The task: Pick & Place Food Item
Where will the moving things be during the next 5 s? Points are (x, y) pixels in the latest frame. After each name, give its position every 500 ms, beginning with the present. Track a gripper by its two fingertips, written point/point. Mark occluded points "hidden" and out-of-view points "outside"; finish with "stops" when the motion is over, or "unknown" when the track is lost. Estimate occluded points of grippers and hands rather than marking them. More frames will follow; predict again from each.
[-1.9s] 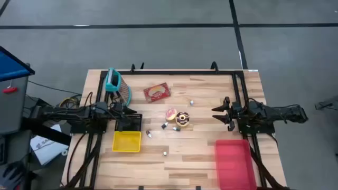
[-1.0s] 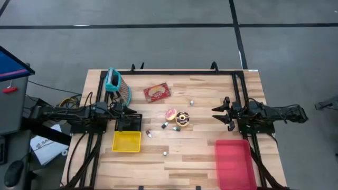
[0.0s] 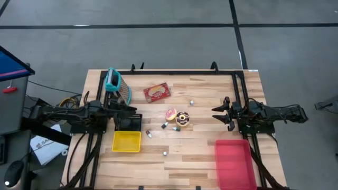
robot's left gripper: (137, 109)/(136, 112) (137, 107)/(136, 109) (135, 95)/(134, 96) (147, 104)/(147, 106) (165, 117)/(168, 123) (167, 89)/(170, 96) (160, 98)/(160, 105) (151, 98)/(152, 105) (149, 97)/(150, 103) stops
robot's right gripper: (212, 115)/(212, 110) (212, 115)/(212, 110) (216, 107)/(215, 103) (222, 100)/(219, 99) (226, 100)/(222, 99) (233, 98)/(228, 97) (238, 95)/(232, 94) stops

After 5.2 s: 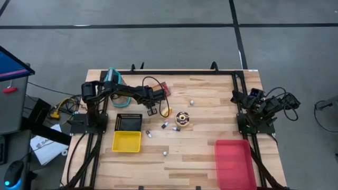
red snack packet: (157, 92) (160, 90) (166, 101) (179, 109) (183, 107) (183, 111) (184, 114) (185, 117) (190, 127) (219, 156) (239, 158)
pink frosted donut: (166, 111) (164, 102) stops
robot's left gripper: (150, 100)/(150, 101) (151, 95)/(151, 95) (157, 107)/(157, 107) (169, 114)/(169, 114) (172, 116)/(172, 116) (172, 123)/(172, 123) (173, 124)/(173, 124) (172, 124)/(172, 124) (158, 120)/(157, 125) (158, 109)/(157, 115) (162, 105)/(162, 110)
robot's right gripper: (238, 93)/(233, 91) (237, 94)/(232, 92) (236, 94)/(231, 93) (218, 102)/(218, 96) (207, 102)/(210, 91) (199, 102)/(201, 92) (191, 109)/(191, 100) (192, 111)/(192, 110) (195, 120)/(195, 120) (225, 153)/(225, 153) (238, 152)/(238, 152)

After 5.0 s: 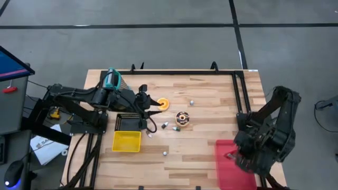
red snack packet: (239, 158) (238, 165) (237, 168) (233, 168) stops
robot's right gripper: (238, 152)/(238, 152) (234, 158)/(234, 158) (236, 166)/(240, 161) (228, 161)/(233, 155) (224, 153)/(229, 149) (221, 144)/(225, 140) (220, 142)/(224, 138) stops

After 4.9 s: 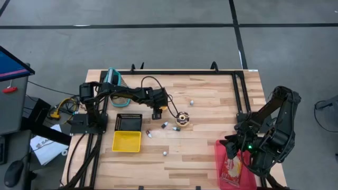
pink frosted donut: (163, 104) (163, 104) (166, 105) (155, 108) (147, 113) (142, 119) (136, 124) (139, 129) (139, 126) (134, 112) (136, 92)
robot's left gripper: (162, 104)/(162, 110) (164, 106)/(164, 110) (168, 109)/(168, 110) (157, 109)/(157, 110) (139, 112)/(140, 112) (130, 118)/(132, 118) (135, 124)/(136, 124) (141, 131)/(140, 130) (138, 126)/(134, 124) (131, 111)/(125, 110) (134, 90)/(130, 89)
robot's right gripper: (220, 141)/(224, 137) (220, 141)/(224, 137) (220, 141)/(224, 138) (219, 140)/(223, 136) (218, 139)/(223, 135) (217, 137)/(221, 134) (217, 137)/(221, 134) (211, 137)/(215, 133) (197, 132)/(198, 126) (175, 120)/(176, 111) (164, 103)/(170, 95)

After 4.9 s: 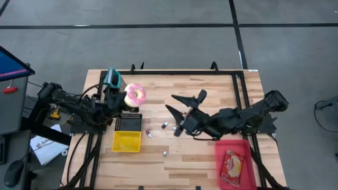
pink frosted donut: (135, 95) (143, 78) (150, 74) (150, 73) (150, 73) (151, 74) stops
robot's left gripper: (132, 93)/(127, 92) (141, 77)/(136, 75) (148, 72)/(142, 70) (147, 71)/(142, 69) (148, 71)/(143, 69) (148, 72)/(144, 70) (150, 73)/(145, 72) (145, 76)/(140, 75) (149, 78)/(142, 77) (150, 78)/(139, 77) (146, 82)/(136, 85)
robot's right gripper: (166, 105)/(171, 96) (162, 96)/(168, 87) (161, 88)/(166, 80) (158, 81)/(163, 74) (154, 79)/(159, 72) (155, 76)/(159, 70) (156, 78)/(158, 76) (160, 78)/(162, 76) (158, 79)/(160, 76) (158, 77)/(160, 74) (159, 76)/(161, 74)

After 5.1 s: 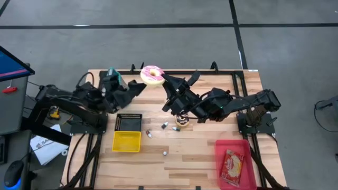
pink frosted donut: (153, 75) (161, 81) (161, 89) (160, 98) stops
robot's left gripper: (146, 84)/(138, 91) (140, 86)/(141, 98) (142, 92)/(141, 106) (151, 90)/(150, 107) (153, 86)/(151, 104) (159, 91)/(155, 108) (158, 92)/(155, 106) (157, 94)/(154, 104) (153, 93)/(151, 101) (152, 93)/(149, 104) (155, 92)/(151, 105)
robot's right gripper: (160, 78)/(162, 75) (168, 83)/(170, 80) (167, 91)/(168, 89) (167, 98)/(168, 96) (166, 99)/(168, 96) (166, 98)/(167, 96) (166, 98)/(168, 95) (166, 99)/(168, 97) (168, 98)/(169, 96) (166, 100)/(167, 97) (165, 98)/(166, 96)

